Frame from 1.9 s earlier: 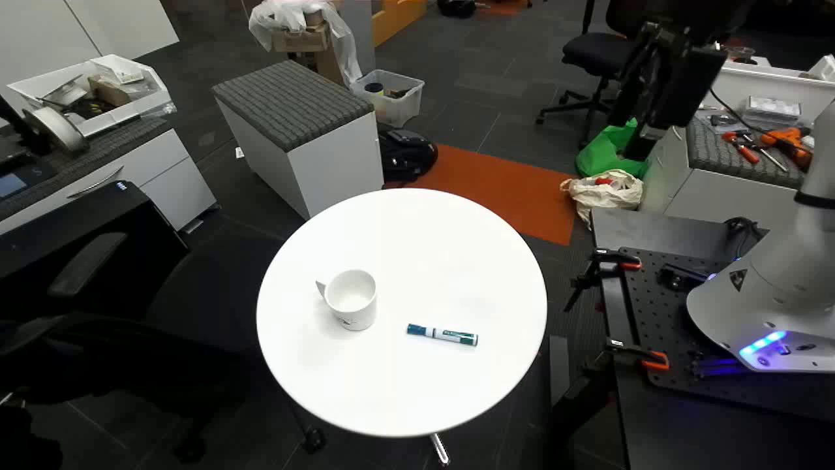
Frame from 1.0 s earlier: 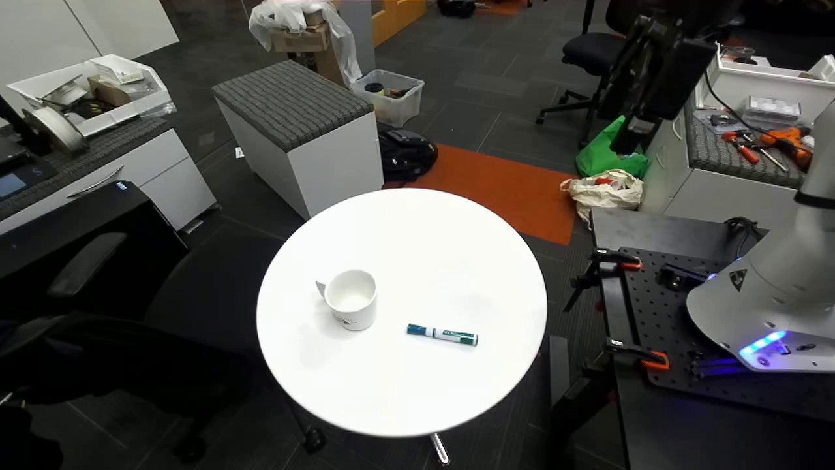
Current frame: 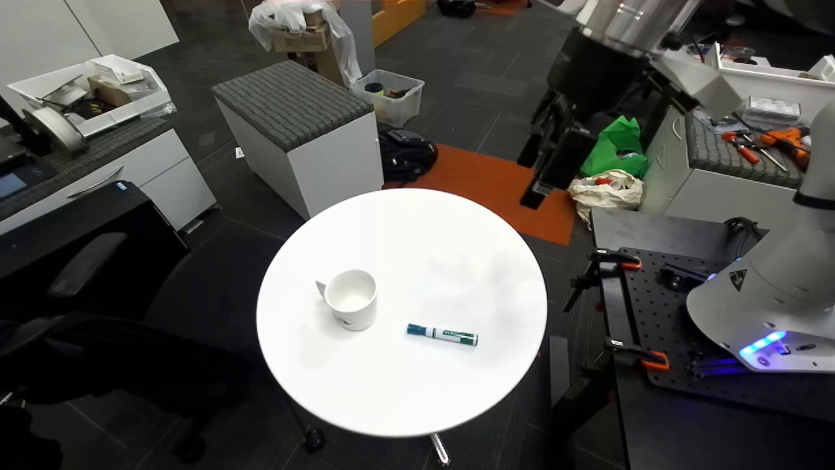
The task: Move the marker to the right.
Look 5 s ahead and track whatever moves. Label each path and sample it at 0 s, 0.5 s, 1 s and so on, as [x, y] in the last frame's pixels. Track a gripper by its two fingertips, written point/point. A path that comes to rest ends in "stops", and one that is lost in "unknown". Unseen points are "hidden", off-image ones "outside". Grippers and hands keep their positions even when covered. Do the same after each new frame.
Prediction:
gripper: [521, 164]/[526, 202] [495, 200]/[497, 243] [465, 240]/[459, 286] [459, 268]/[449, 314] [447, 267]/[436, 311] [440, 274]/[429, 317] [440, 291]/[428, 333] [444, 299]/[433, 341] [445, 301]/[434, 343] [441, 303]/[430, 345] [439, 304]/[428, 347]

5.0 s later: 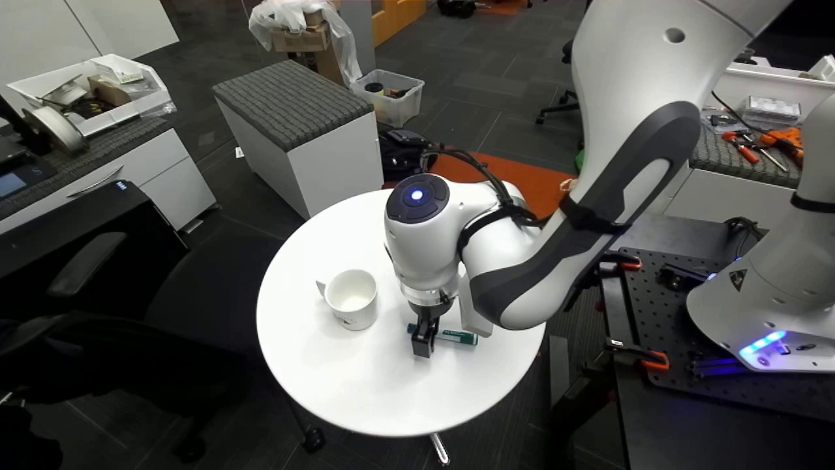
green and white marker: [442, 334] [442, 334] [442, 335] [441, 330] [445, 310] [455, 265] [466, 202] [461, 179] [446, 180] [434, 190] [428, 203]
gripper: [439, 304]/[428, 347] [439, 307]/[430, 346] [437, 319]/[432, 339] [434, 324]/[432, 333] [430, 313]/[428, 322] [449, 261]/[446, 270] [457, 191]/[455, 199] [455, 172]/[453, 179] [438, 175]/[435, 181] [423, 188]/[420, 194] [418, 205]/[415, 211]

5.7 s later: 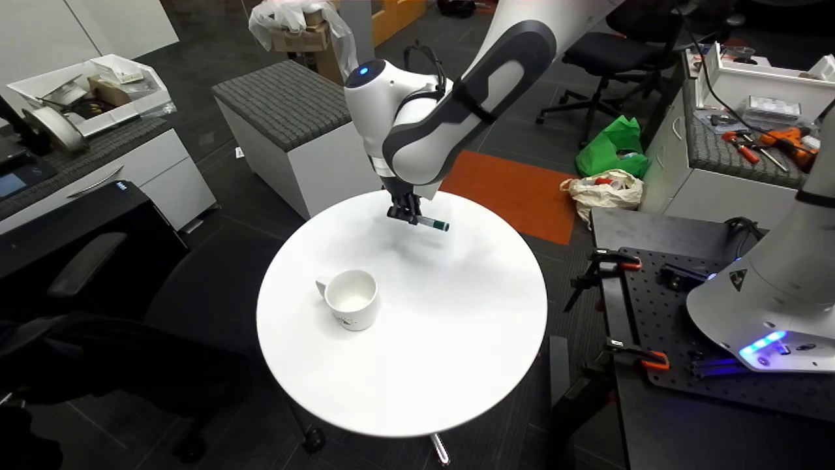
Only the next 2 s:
green and white marker: [419, 219] [419, 230] [419, 238] stops
gripper: [416, 216]/[413, 222] [417, 213]/[408, 229] [416, 201]/[400, 230] [429, 179]/[409, 208] [463, 142]/[440, 170]

